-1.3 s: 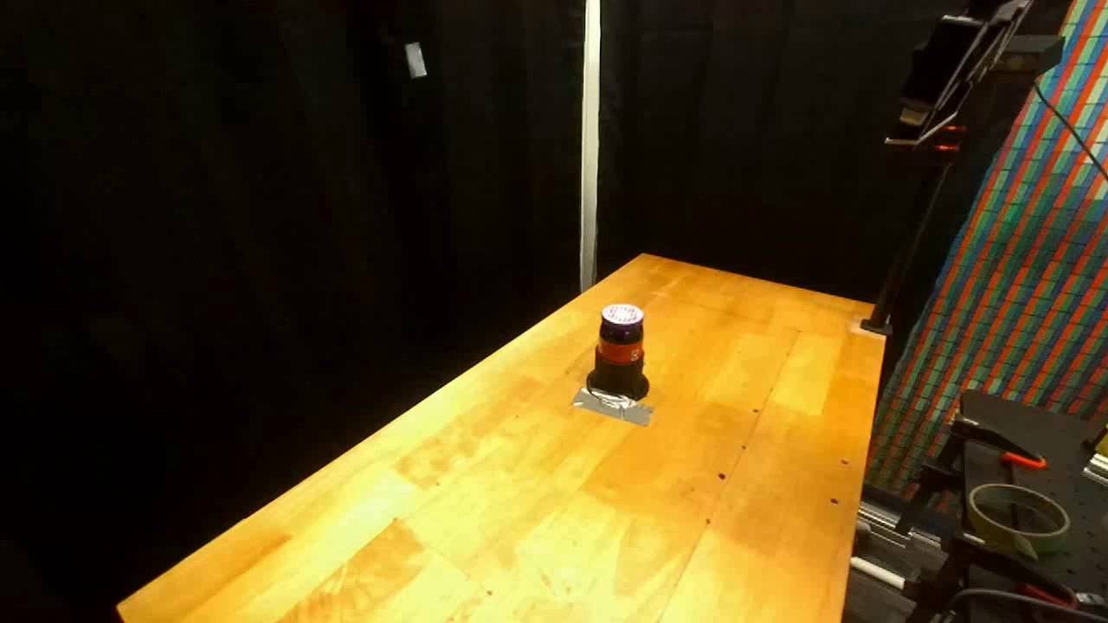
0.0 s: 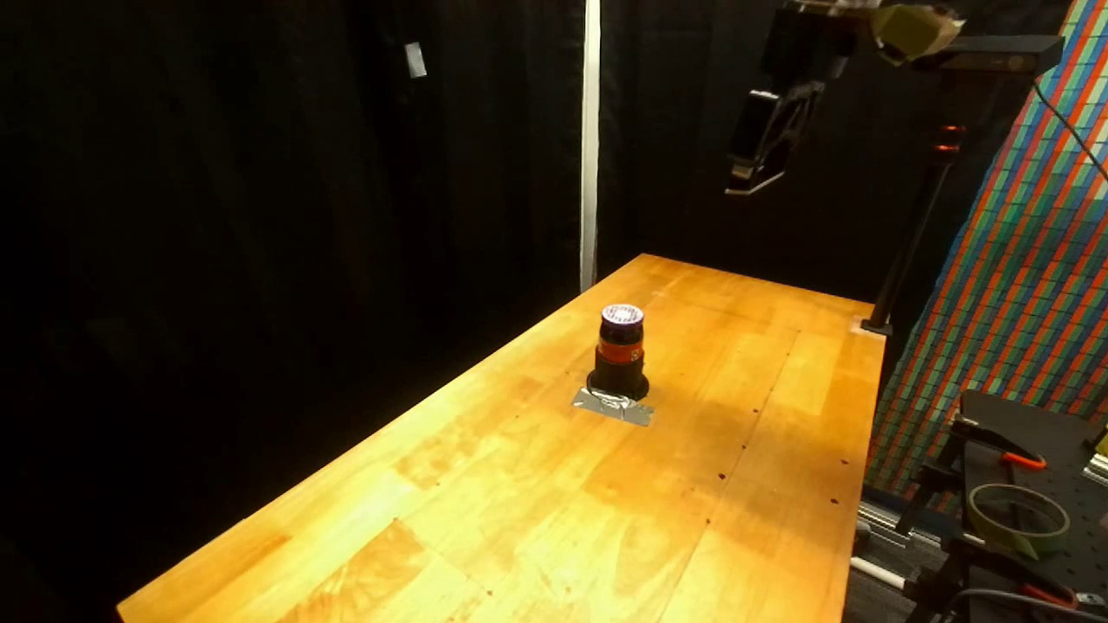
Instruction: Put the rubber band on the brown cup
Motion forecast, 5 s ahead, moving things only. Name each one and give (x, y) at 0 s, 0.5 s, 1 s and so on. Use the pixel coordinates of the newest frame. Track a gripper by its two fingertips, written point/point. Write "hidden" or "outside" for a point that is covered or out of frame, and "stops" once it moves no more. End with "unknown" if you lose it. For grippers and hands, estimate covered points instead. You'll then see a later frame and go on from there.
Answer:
thin rubber band: (755, 185) (696, 235) (637, 286) (621, 294) (615, 304) (614, 313) (622, 319) (630, 326) stops
black two-finger gripper: (736, 190)/(776, 173) (677, 243)/(716, 225) (618, 296)/(656, 277) (601, 305)/(640, 286) (595, 314)/(634, 295) (594, 323)/(634, 305) (603, 329)/(647, 313) (613, 335)/(660, 322) (622, 340)/(670, 330) (642, 335)/(664, 330) (669, 332)/(676, 328)

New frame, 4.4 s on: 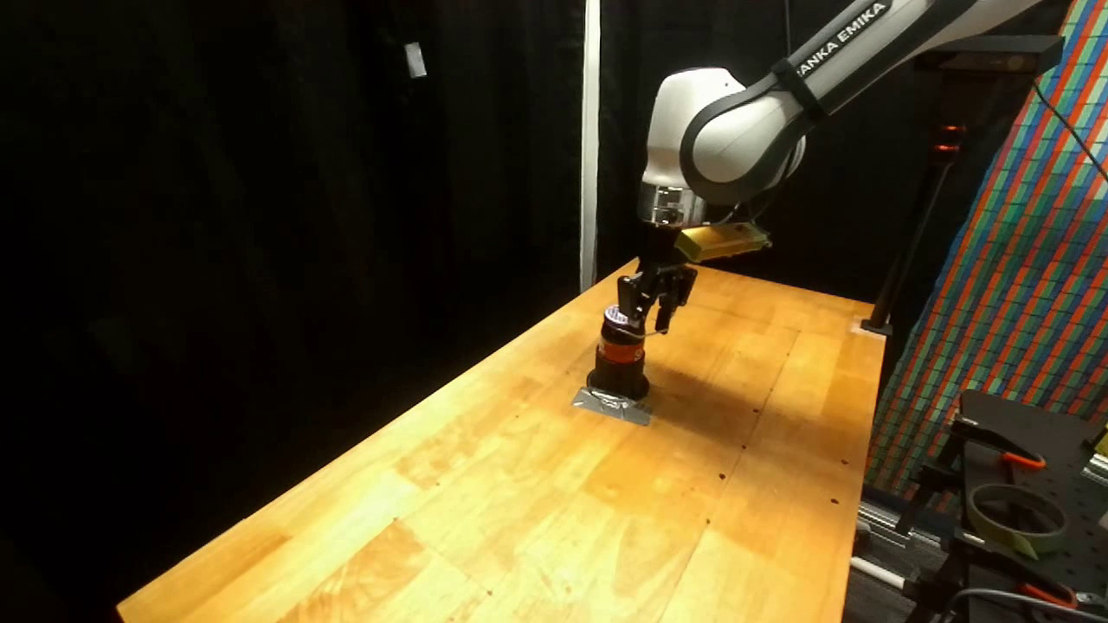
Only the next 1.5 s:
black two-finger gripper: (635, 336)/(661, 331) (668, 332)/(676, 329) (665, 328)/(672, 326) (661, 324)/(666, 323)

